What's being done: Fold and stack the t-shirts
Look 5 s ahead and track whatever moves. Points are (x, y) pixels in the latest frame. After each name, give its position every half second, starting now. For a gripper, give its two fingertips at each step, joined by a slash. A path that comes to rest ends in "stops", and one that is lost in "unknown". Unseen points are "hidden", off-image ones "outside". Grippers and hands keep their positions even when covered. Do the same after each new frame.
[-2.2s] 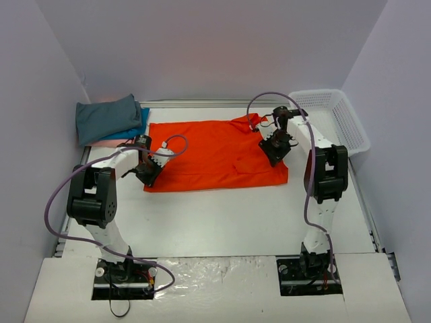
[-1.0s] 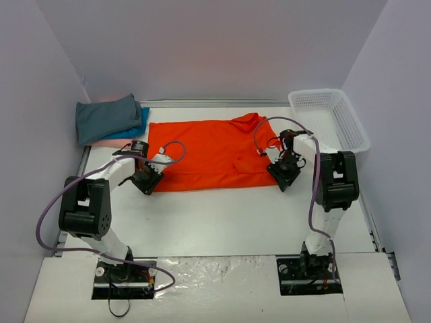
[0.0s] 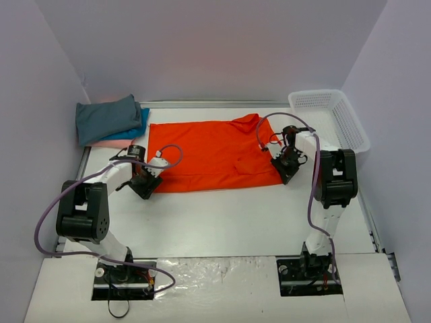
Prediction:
orange t-shirt: (214, 155) (214, 155) (215, 155) (214, 164) (212, 173) (212, 164) (212, 120) (216, 152) (218, 191) (217, 165) (221, 124)
robot's left gripper: (140, 191)/(147, 197) (143, 191)/(150, 197) (149, 191)/(149, 191) (144, 177)/(144, 177) (128, 153)/(128, 153) (134, 143)/(134, 143) (125, 92)/(125, 92) (134, 162)/(134, 162) (130, 150)/(130, 150) (135, 135)/(135, 135) (129, 137)/(129, 137)
robot's right gripper: (284, 184)/(284, 184) (284, 184)/(284, 184) (284, 184)/(284, 184) (289, 175)/(289, 175) (300, 164)/(300, 164) (293, 134)/(293, 134) (301, 83)/(301, 83) (302, 157)/(302, 157) (309, 147)/(309, 147) (295, 128)/(295, 128) (304, 128)/(304, 128)

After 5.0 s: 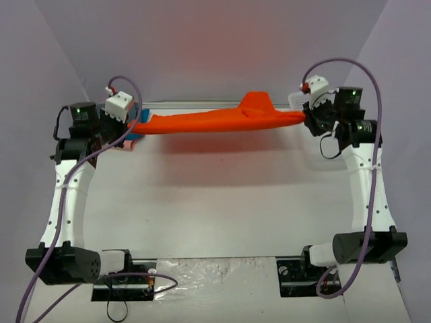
orange t-shirt: (221, 119) (220, 180) (221, 189) (221, 189) (221, 189) (222, 189) (222, 188) (222, 188) (223, 182) (220, 179) (222, 186)
robot's left gripper: (127, 132)/(127, 132) (140, 190)/(144, 193) (142, 188)/(145, 193) (159, 176)/(161, 178) (157, 155)/(161, 157) (156, 156)/(161, 159) (157, 147)/(162, 150) (164, 149)/(164, 149) (161, 148)/(161, 148) (152, 138)/(152, 138) (151, 158)/(151, 158)
robot's right gripper: (306, 122)/(306, 122) (294, 193)/(301, 186) (293, 188)/(301, 179) (275, 177)/(283, 171) (273, 161)/(281, 156) (279, 163)/(280, 162) (279, 163)/(279, 163) (279, 163)/(279, 163) (280, 153)/(280, 153) (281, 152)/(281, 152) (286, 159)/(286, 159)

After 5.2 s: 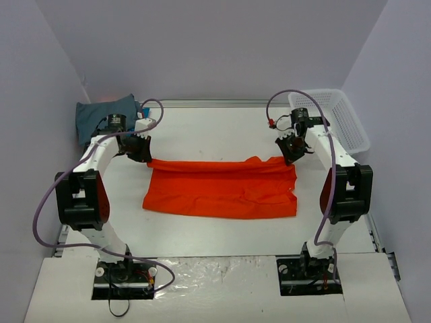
orange t-shirt: (222, 188) (221, 191) (220, 192) (220, 192) (218, 187) (213, 178) (193, 176) (188, 176) (189, 174) stops
robot's left gripper: (151, 161)/(151, 161) (151, 167)/(151, 167) (149, 180)/(150, 181) (150, 169)/(152, 170) (151, 167)/(152, 167) (147, 162)/(147, 162) (145, 166)/(145, 166) (143, 162)/(143, 162) (135, 161)/(135, 161) (106, 159)/(106, 159) (100, 159)/(100, 159)
robot's right gripper: (287, 165)/(287, 165) (287, 181)/(287, 181) (282, 192)/(287, 188) (280, 197)/(282, 196) (276, 199)/(276, 199) (265, 161)/(265, 161) (236, 141)/(236, 141) (225, 132)/(225, 132) (202, 164)/(202, 164) (178, 181)/(178, 181) (180, 193)/(180, 193)

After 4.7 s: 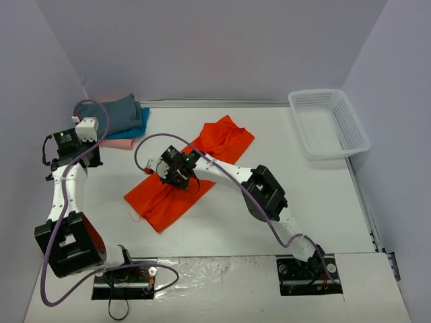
orange t-shirt: (189, 174) (193, 176) (222, 170) (232, 166) stops
robot's left gripper: (99, 159)/(99, 159) (100, 159)/(100, 159) (106, 159)/(106, 159) (144, 159)/(145, 159) (168, 166)/(171, 169) (198, 205)/(198, 210) (202, 213)/(201, 220) (204, 215)/(203, 223) (207, 218)/(207, 218) (207, 207)/(207, 207) (203, 219)/(203, 219)
robot's right gripper: (178, 189)/(178, 189) (185, 195)/(185, 195) (223, 191)/(223, 191) (240, 185)/(240, 185) (259, 180)/(263, 175) (273, 183)/(278, 180) (274, 188)/(279, 184) (275, 188)/(280, 184) (274, 189)/(280, 185) (276, 183)/(285, 172) (262, 201)/(263, 194)

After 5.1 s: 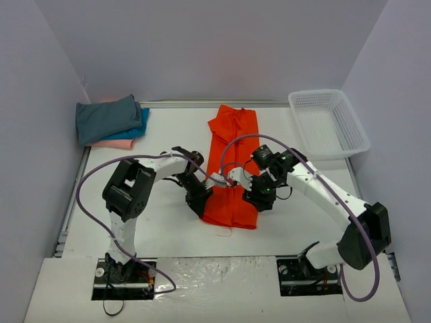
orange t-shirt: (232, 167) (232, 167) (232, 167) (232, 167) (232, 162) (232, 156) (231, 150) (233, 142) (234, 134) stops
robot's left gripper: (202, 217)/(202, 217) (202, 219)/(202, 219) (202, 219)/(202, 219) (200, 220)/(200, 220) (200, 206)/(200, 206) (204, 183)/(204, 183) (205, 159)/(205, 159) (211, 139)/(211, 139) (213, 133)/(213, 133) (211, 130)/(216, 137) (204, 126)/(209, 135)
robot's right gripper: (258, 211)/(259, 204) (254, 230)/(253, 221) (251, 231)/(251, 222) (251, 226)/(251, 226) (254, 212)/(254, 212) (256, 191)/(256, 191) (253, 169)/(253, 169) (256, 150)/(256, 150) (257, 138)/(257, 138) (255, 144)/(261, 133) (259, 132)/(270, 118)

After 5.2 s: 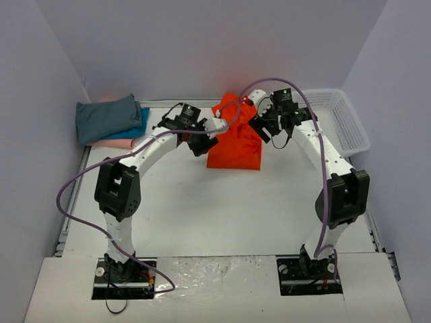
orange t-shirt: (234, 133) (234, 133) (235, 133) (234, 135) (232, 137) (231, 139) (229, 152) (226, 184) (227, 194) (224, 191) (222, 190)
robot's left gripper: (203, 143)/(207, 152) (205, 163)/(209, 172) (213, 164)/(213, 165) (212, 168)/(212, 168) (209, 169)/(209, 169) (209, 170)/(209, 170) (205, 178)/(205, 178) (197, 189)/(197, 189) (199, 191)/(199, 191) (195, 175)/(196, 177) (196, 152)/(196, 155)
robot's right gripper: (262, 136)/(274, 123) (262, 155)/(274, 144) (261, 159)/(273, 149) (262, 175)/(269, 165) (252, 178)/(257, 170) (251, 176)/(251, 176) (254, 182)/(254, 182) (258, 188)/(258, 188) (259, 186)/(259, 186) (246, 171)/(249, 162) (248, 164)/(256, 146)

